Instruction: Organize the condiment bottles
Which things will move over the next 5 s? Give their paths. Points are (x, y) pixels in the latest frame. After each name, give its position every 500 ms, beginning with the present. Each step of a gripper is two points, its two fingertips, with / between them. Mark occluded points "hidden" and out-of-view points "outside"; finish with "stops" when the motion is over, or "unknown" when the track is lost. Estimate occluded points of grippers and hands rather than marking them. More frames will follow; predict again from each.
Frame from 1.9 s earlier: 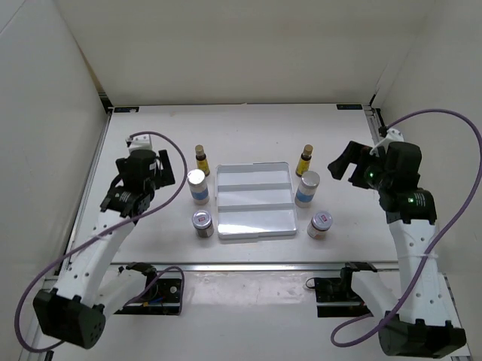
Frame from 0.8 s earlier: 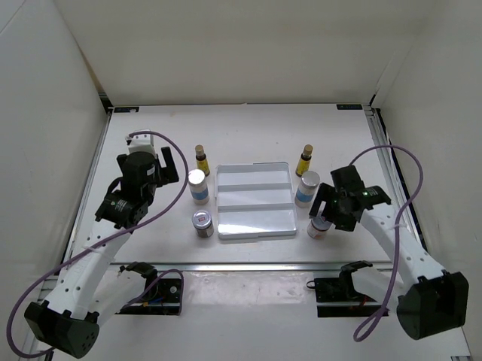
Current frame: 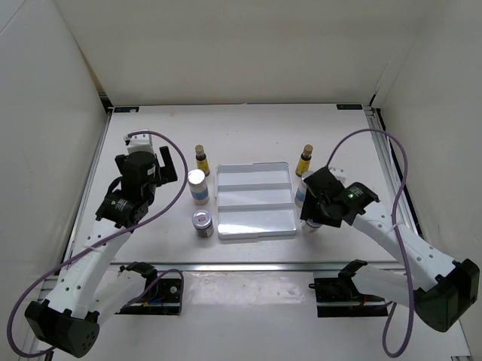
short light spice jar: (313, 219) (286, 216) (280, 216) hidden hidden (279, 216) stops
short dark spice jar: (203, 223) (203, 223) (203, 223) (203, 223) (203, 223) (203, 223) (203, 223) (203, 223) (201, 223) hidden (233, 208)
robot's left gripper: (141, 169)/(169, 164) (146, 170)/(173, 164) (154, 171)/(181, 169) (161, 190)/(187, 185) (175, 203)/(200, 201) (186, 209)/(210, 210) (184, 212)/(208, 212) (185, 217)/(210, 216) (192, 218)/(210, 218) (197, 203)/(216, 204) (223, 200)/(243, 203)
robot's right gripper: (305, 217)/(324, 221) (276, 216)/(295, 217) (266, 214)/(292, 215) (264, 213)/(293, 211) (277, 211)/(307, 210) (283, 213)/(312, 211) (282, 213)/(312, 212) (283, 213)/(312, 212) (284, 215)/(313, 214) (285, 216)/(314, 215) (289, 216)/(318, 216)

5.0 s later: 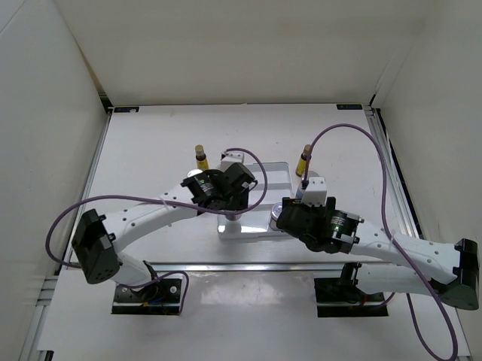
tall blue-label shaker: (307, 189) (307, 189) (307, 189) (307, 189) (307, 189) (299, 182) (287, 181) (282, 186) stops
tall blue-label shaker: (198, 187) (198, 187) (198, 187) (198, 187) (198, 187) (198, 187) (198, 187) (198, 187) (198, 187) (198, 187) (219, 171)
robot's left gripper: (223, 199)/(242, 202) (228, 205)/(247, 206) (223, 209)/(247, 211) (227, 182)/(254, 185) (176, 179)/(203, 177) (168, 192)/(195, 190) (167, 192)/(194, 190) (165, 191)/(192, 188) (180, 181)/(205, 178) (188, 181)/(205, 179) (203, 162)/(222, 161)
robot's right gripper: (288, 216)/(318, 216) (294, 217)/(323, 218) (300, 214)/(331, 215) (298, 187)/(327, 187) (301, 180)/(318, 181) (301, 172)/(319, 172) (281, 176)/(298, 174) (273, 180)/(296, 177) (285, 173)/(315, 172) (299, 190)/(329, 190) (303, 194)/(333, 193)

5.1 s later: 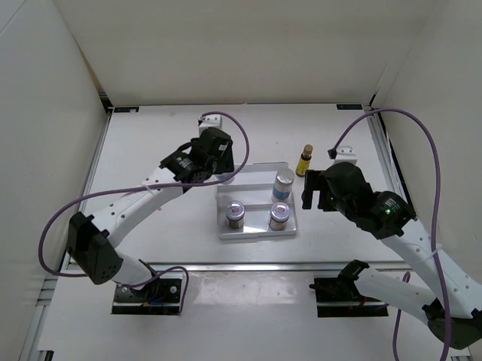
tall blue-label shaker: (224, 167) (235, 175) (236, 183) (233, 188) stops
small yellow-label bottle: (304, 161) (304, 161) (304, 161) (304, 161) (304, 161) (304, 161) (304, 161) (302, 160) (306, 161) (282, 154) (276, 167)
robot's left gripper: (210, 162)/(229, 162) (223, 171)/(241, 170) (227, 182)/(245, 182) (223, 184)/(241, 185) (219, 175)/(245, 176) (171, 152)/(201, 150) (159, 180)/(186, 179) (153, 177)/(180, 174) stops
robot's right gripper: (303, 195)/(333, 194) (304, 196)/(334, 195) (305, 199)/(335, 199) (304, 200)/(334, 199) (306, 204)/(336, 203) (307, 166)/(329, 167) (297, 145)/(315, 147) (302, 148)/(310, 149) (305, 149)/(313, 150) (282, 141)/(290, 140) (273, 158)/(281, 157)

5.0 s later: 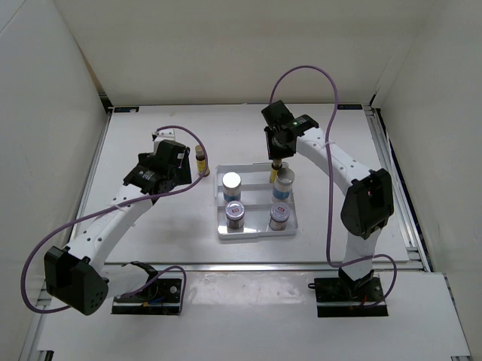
small yellow-label bottle: (202, 161) (202, 161) (202, 161) (202, 161) (202, 161) (203, 160) (224, 160) (231, 166) stops
robot's left gripper: (154, 177)/(181, 175) (155, 176)/(182, 174) (174, 144)/(199, 140) (188, 149)/(210, 146) (195, 149)/(205, 147) (197, 141)/(206, 140) (221, 133)/(230, 133) (228, 153)/(236, 154) (219, 152)/(243, 153) (171, 137)/(201, 135) (146, 184)/(174, 184)
robot's right gripper: (273, 158)/(281, 157) (262, 155)/(288, 152) (285, 139)/(315, 138) (293, 167)/(323, 164) (295, 170)/(325, 168) (298, 173)/(328, 171) (301, 176)/(331, 174) (304, 180)/(334, 178) (307, 181)/(337, 180) (315, 192)/(346, 193) (314, 201)/(344, 202)

